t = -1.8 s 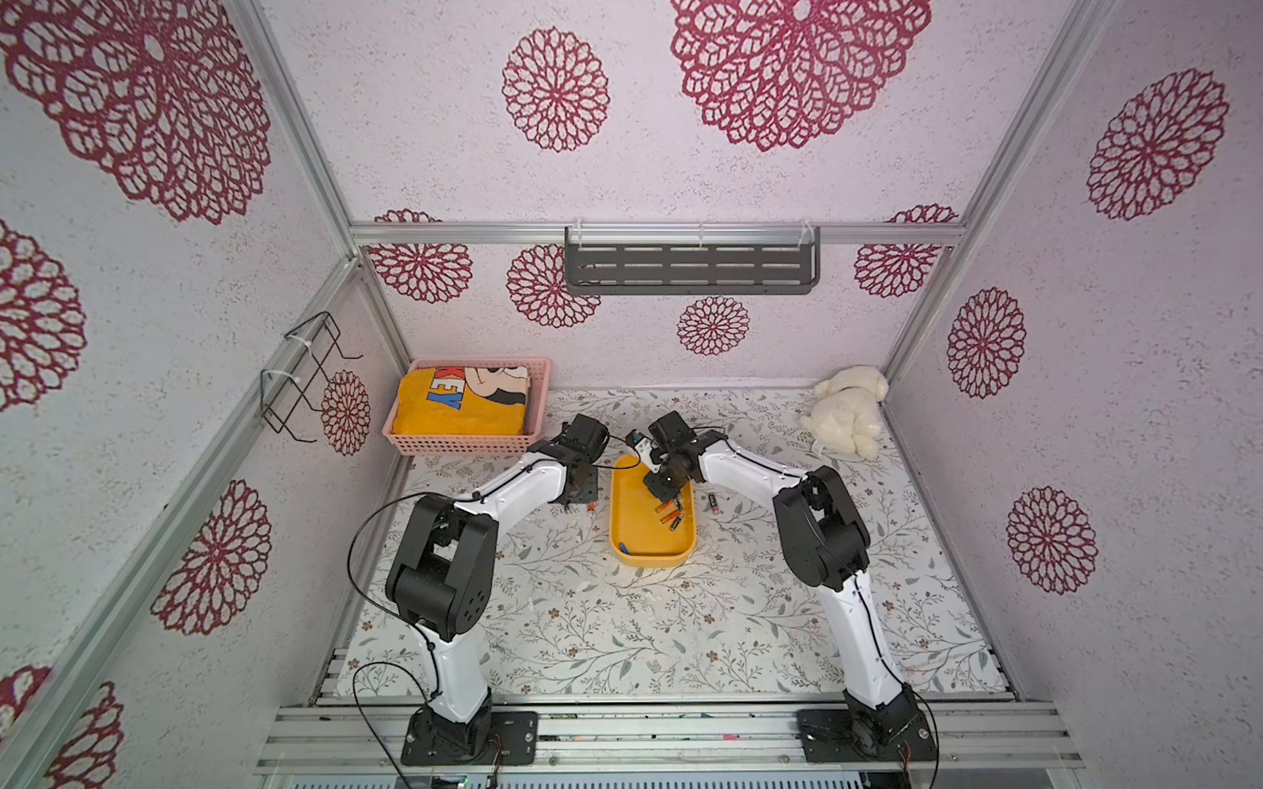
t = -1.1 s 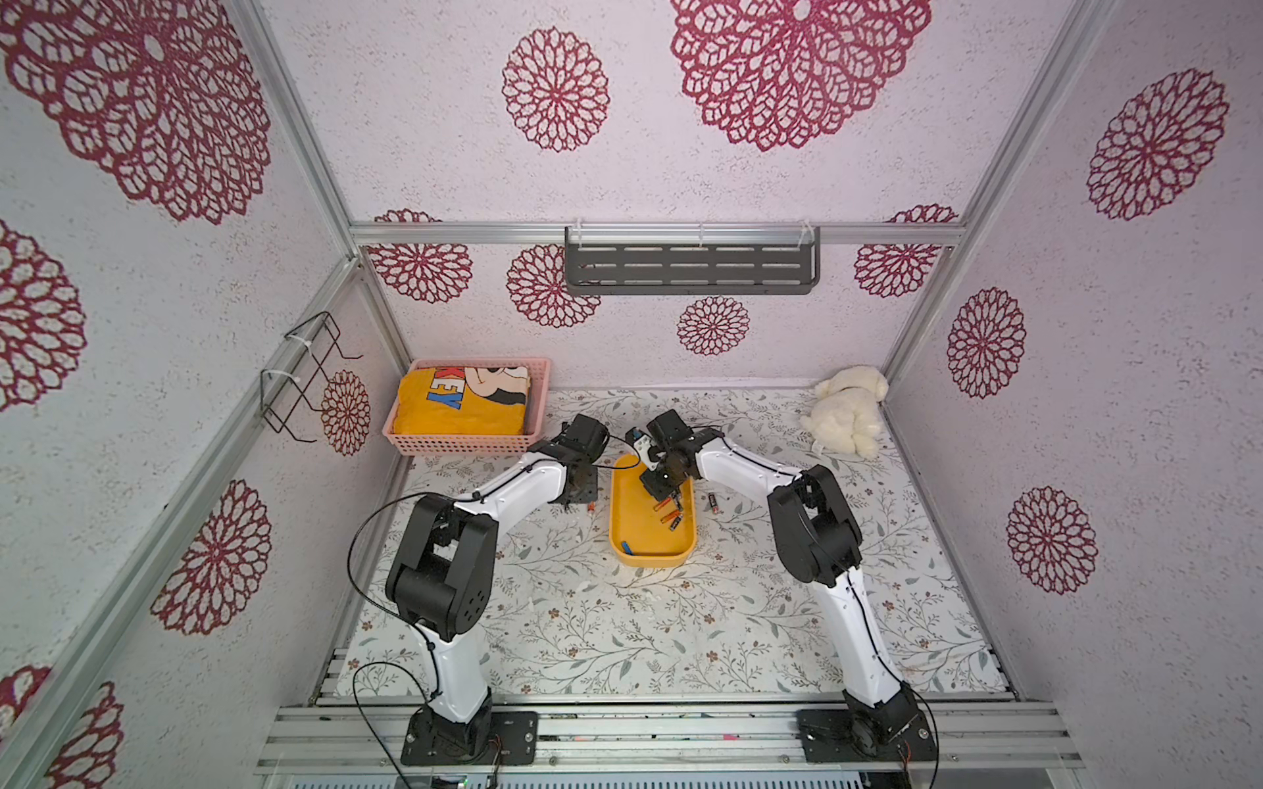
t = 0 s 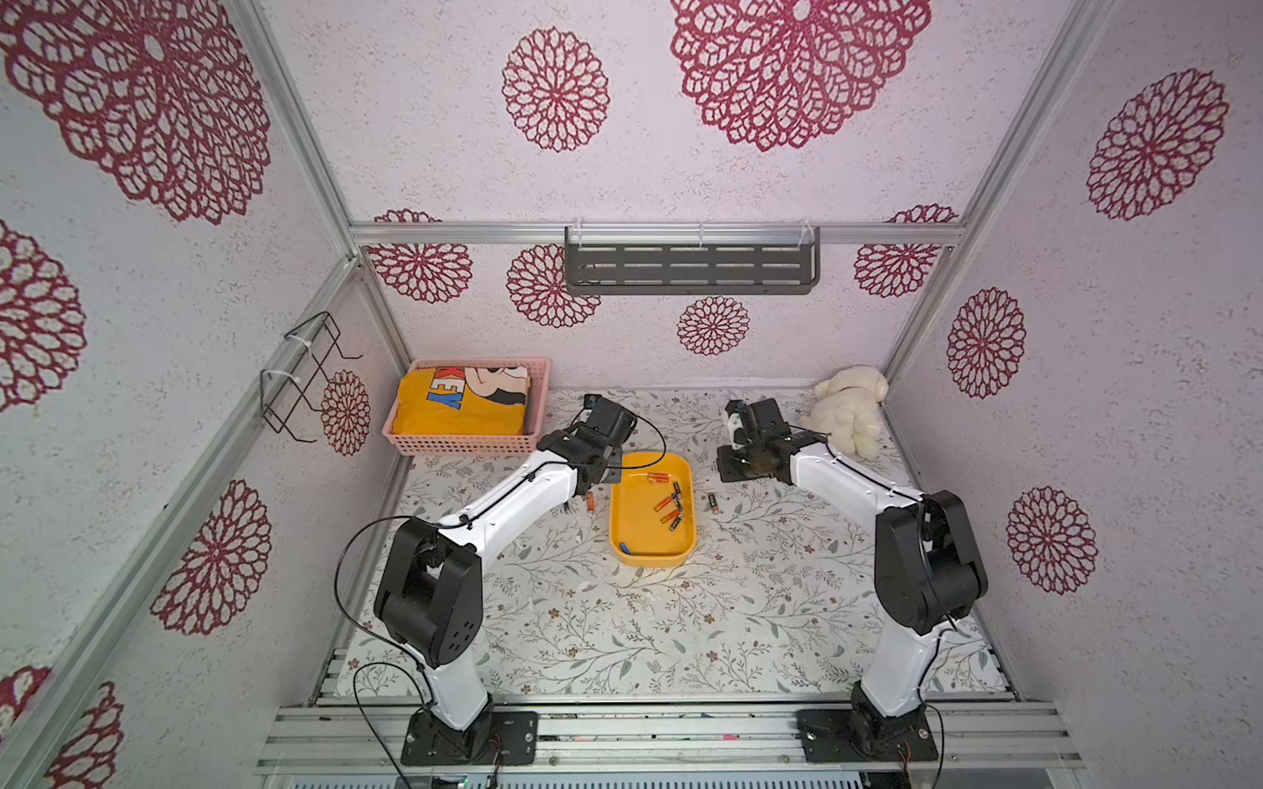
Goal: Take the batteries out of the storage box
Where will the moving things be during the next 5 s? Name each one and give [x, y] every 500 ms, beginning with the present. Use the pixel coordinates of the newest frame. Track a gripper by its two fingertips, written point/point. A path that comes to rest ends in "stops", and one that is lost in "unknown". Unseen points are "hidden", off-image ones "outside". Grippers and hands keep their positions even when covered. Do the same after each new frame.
robot's left gripper: [583, 462]/[600, 462] [589, 468]/[605, 469] [612, 463]/[630, 466] [660, 477]/[672, 481] [660, 493]/[672, 498] [658, 498]/[668, 502] [658, 497]/[660, 498] [649, 481]/[651, 482] [550, 487]/[552, 487] [544, 503]/[546, 503] [540, 499]/[550, 500]
robot's right gripper: [719, 466]/[724, 466] [728, 496]/[733, 496] [723, 496]/[738, 495] [754, 461]/[774, 463] [763, 463]/[786, 465] [764, 462]/[786, 464] [769, 466]/[793, 468] [769, 464]/[792, 466] [696, 479]/[716, 471] [670, 481]/[689, 470] [655, 481]/[673, 472]

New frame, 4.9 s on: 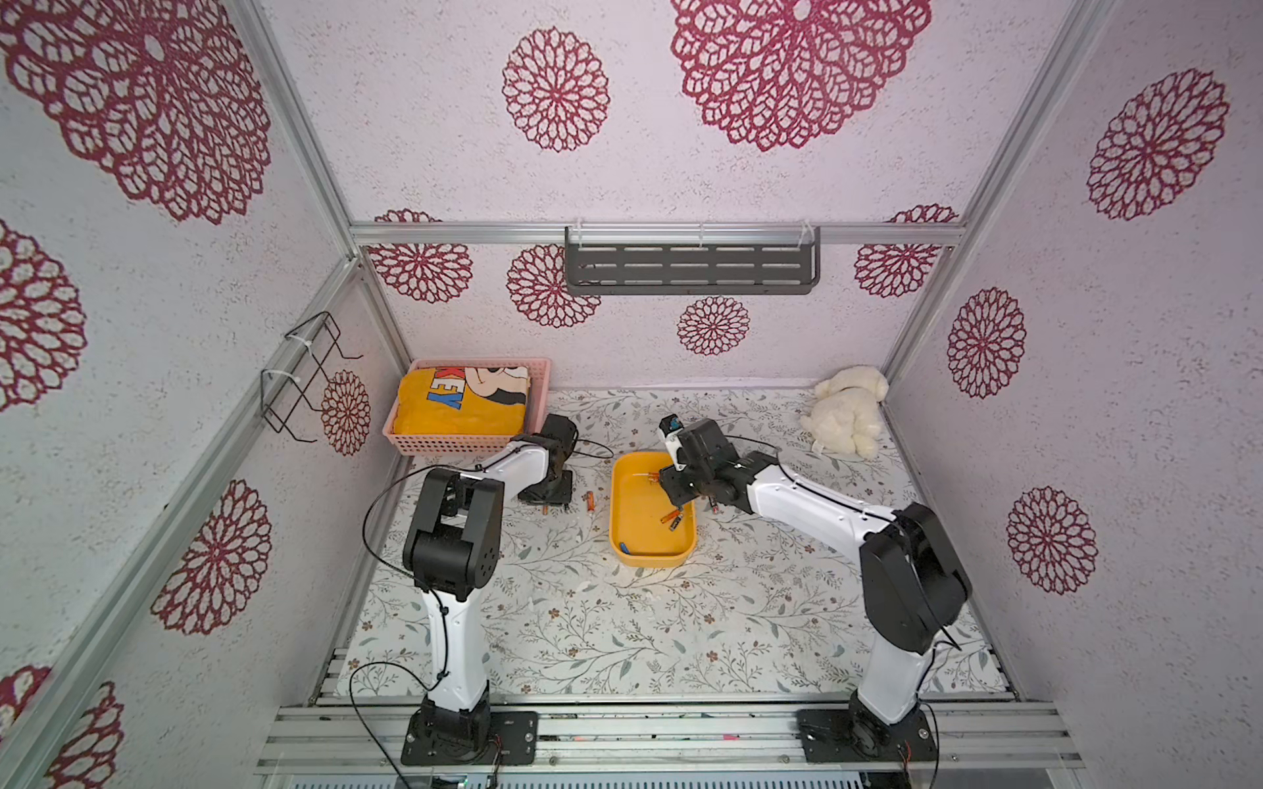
robot's left gripper: [541, 500]/[550, 500] [533, 464]/[548, 463] [570, 485]/[591, 489] [545, 523]/[574, 530] [543, 527]/[574, 532] [545, 528]/[576, 534] [546, 526]/[577, 533] [547, 525]/[578, 531] [548, 524]/[580, 531] [548, 523]/[581, 530] [550, 504]/[583, 509]
robot's right gripper: [659, 482]/[678, 474] [630, 472]/[647, 464] [643, 484]/[661, 476] [657, 489]/[677, 482] [659, 499]/[677, 494] [655, 501]/[666, 500] [650, 501]/[668, 492] [654, 505]/[669, 494] [660, 509]/[672, 500] [664, 502]/[667, 500] [639, 466]/[642, 464]

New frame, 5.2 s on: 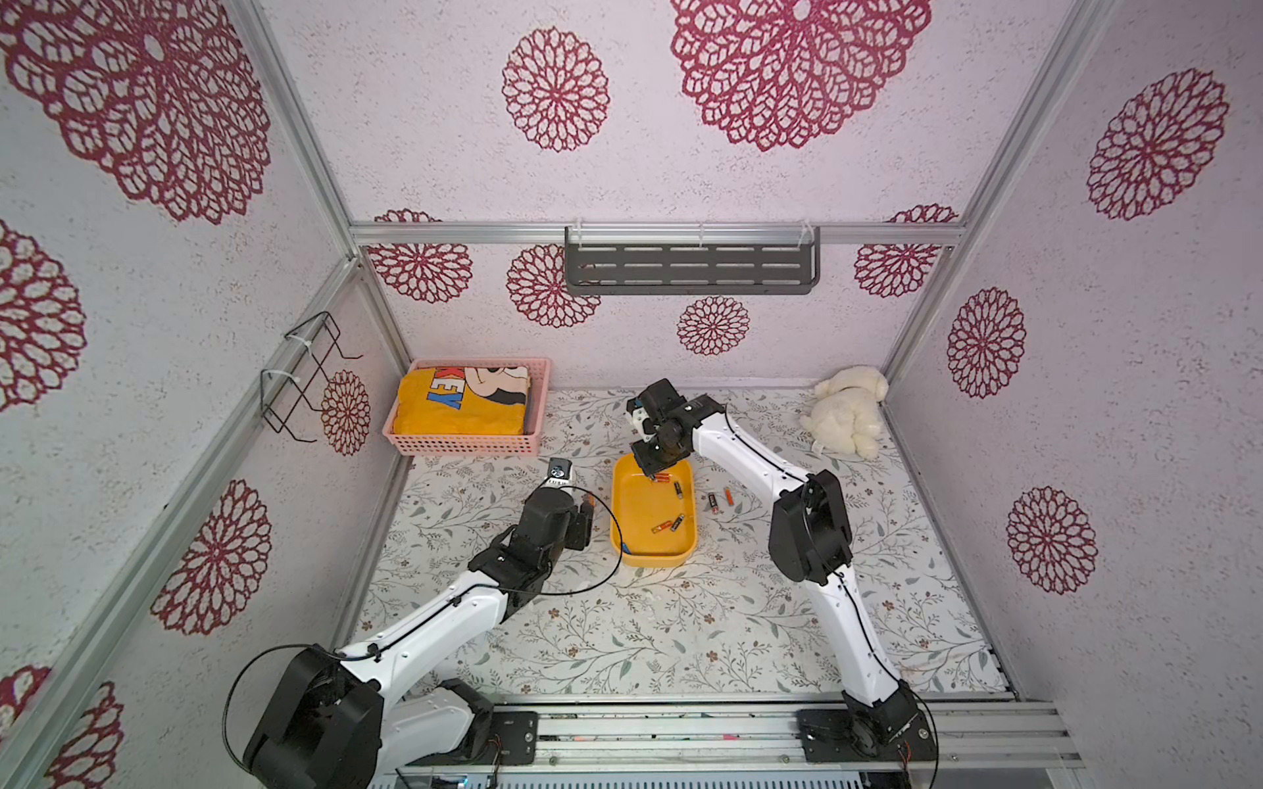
robot's left gripper: [554, 500]/[588, 505] [573, 486]/[606, 493] [597, 477]/[629, 486] [605, 484]/[636, 496] [634, 499]/[660, 513] [653, 518]/[673, 531] [652, 518]/[664, 526] [647, 510]/[649, 511] [637, 487]/[639, 487] [581, 520]/[584, 520] [589, 534]/[590, 534]
robot's right gripper: [644, 465]/[647, 463] [709, 457]/[714, 456] [748, 491]/[752, 492] [745, 493]/[749, 493] [739, 489]/[758, 489] [757, 457]/[781, 457] [767, 458]/[793, 458] [769, 454]/[796, 454] [767, 452]/[794, 451] [700, 477]/[723, 465] [698, 477]/[721, 464]

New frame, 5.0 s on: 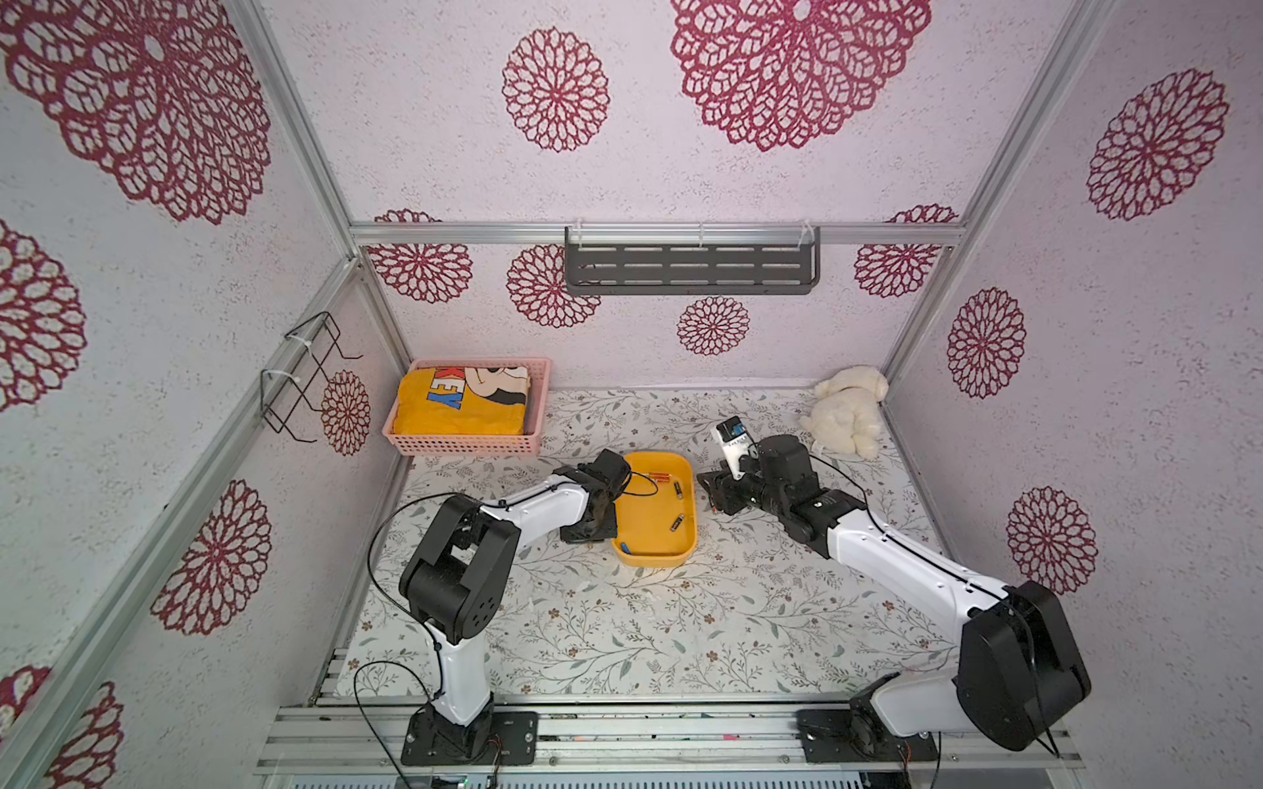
robot's left gripper: [589, 535]/[591, 535] [586, 538]/[595, 537] [579, 495]/[596, 493] [554, 510]/[578, 505] stops
robot's right gripper: [698, 478]/[721, 465] [702, 480]/[726, 467] [684, 469]/[699, 457] [661, 482]/[668, 470] [659, 484]/[665, 470] [655, 485]/[659, 476] [654, 484]/[655, 482] [654, 486]/[661, 475] [657, 488]/[662, 479] [655, 490]/[658, 486] [652, 491]/[656, 489]

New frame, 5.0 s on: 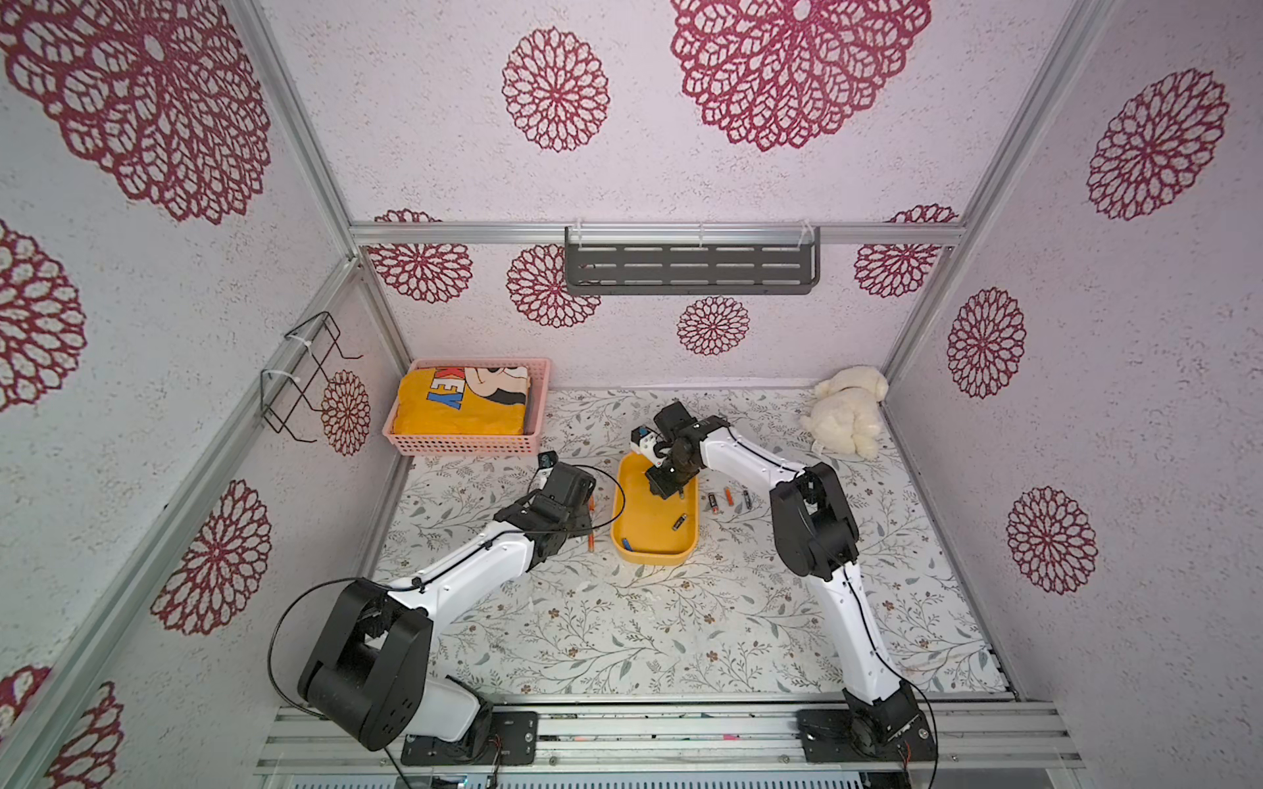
robot's left gripper: [556, 516]/[579, 511] [556, 513]/[580, 508] [556, 511]/[580, 506] [557, 509]/[582, 505] [557, 507]/[581, 502] [594, 463]/[622, 459] [649, 474]/[670, 471] [662, 474]/[683, 472] [663, 485]/[682, 485] [660, 494]/[682, 495] [670, 498]/[690, 498]
robot's right gripper: [652, 491]/[656, 489] [656, 470]/[661, 469] [702, 488]/[707, 487] [718, 535]/[723, 535] [719, 539]/[724, 539] [716, 537]/[733, 537] [729, 494]/[751, 492] stops

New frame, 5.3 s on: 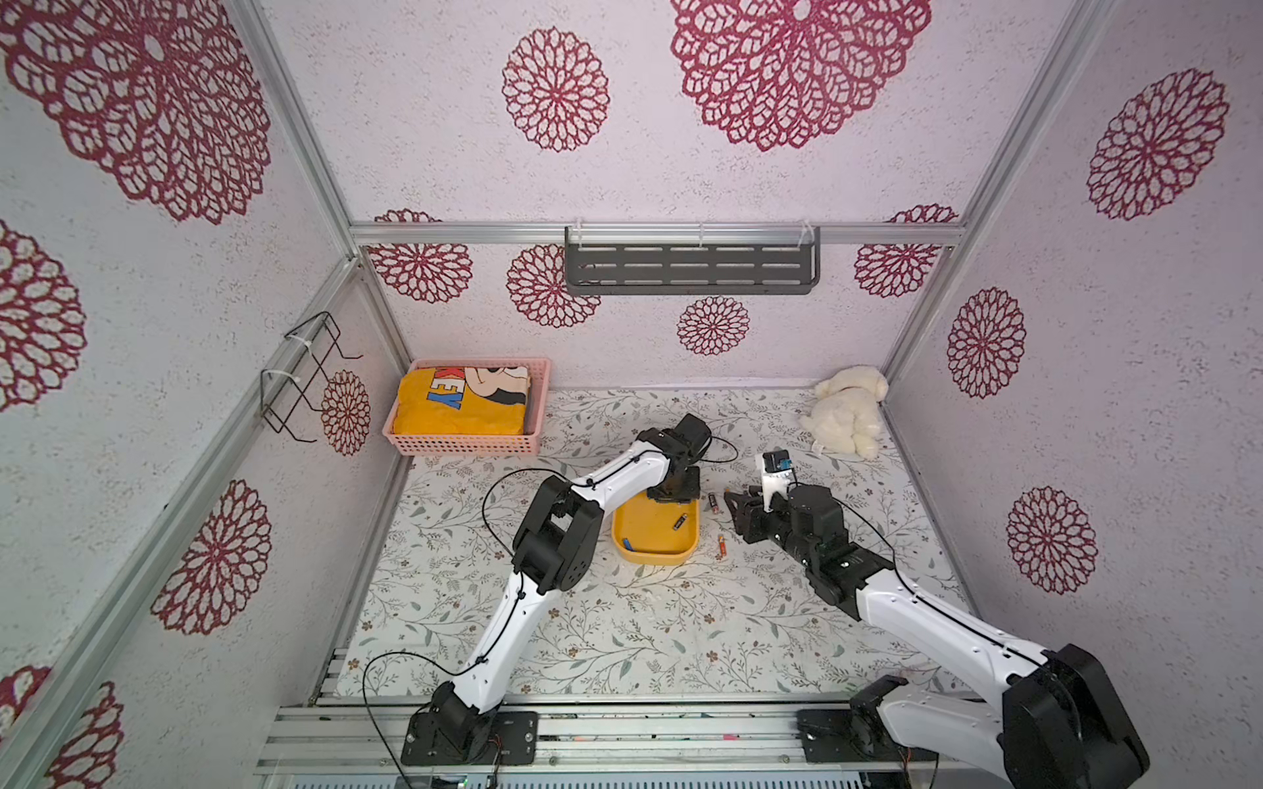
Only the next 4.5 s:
robot's left gripper: [677, 497]/[684, 497] [672, 495]/[672, 495] [642, 469]/[642, 469] [566, 527]/[566, 527] [572, 537]/[572, 537] [569, 540]/[569, 540] [558, 544]/[572, 543] [541, 506]/[561, 503] [530, 517]/[552, 512] [530, 519]/[552, 514]
robot's right gripper: [725, 496]/[750, 490] [725, 495]/[750, 489] [721, 493]/[746, 487] [709, 492]/[732, 484] [706, 488]/[730, 480] [686, 475]/[708, 464] [668, 482]/[683, 467] [656, 477]/[665, 461] [655, 489]/[663, 473] [652, 484]/[656, 477]

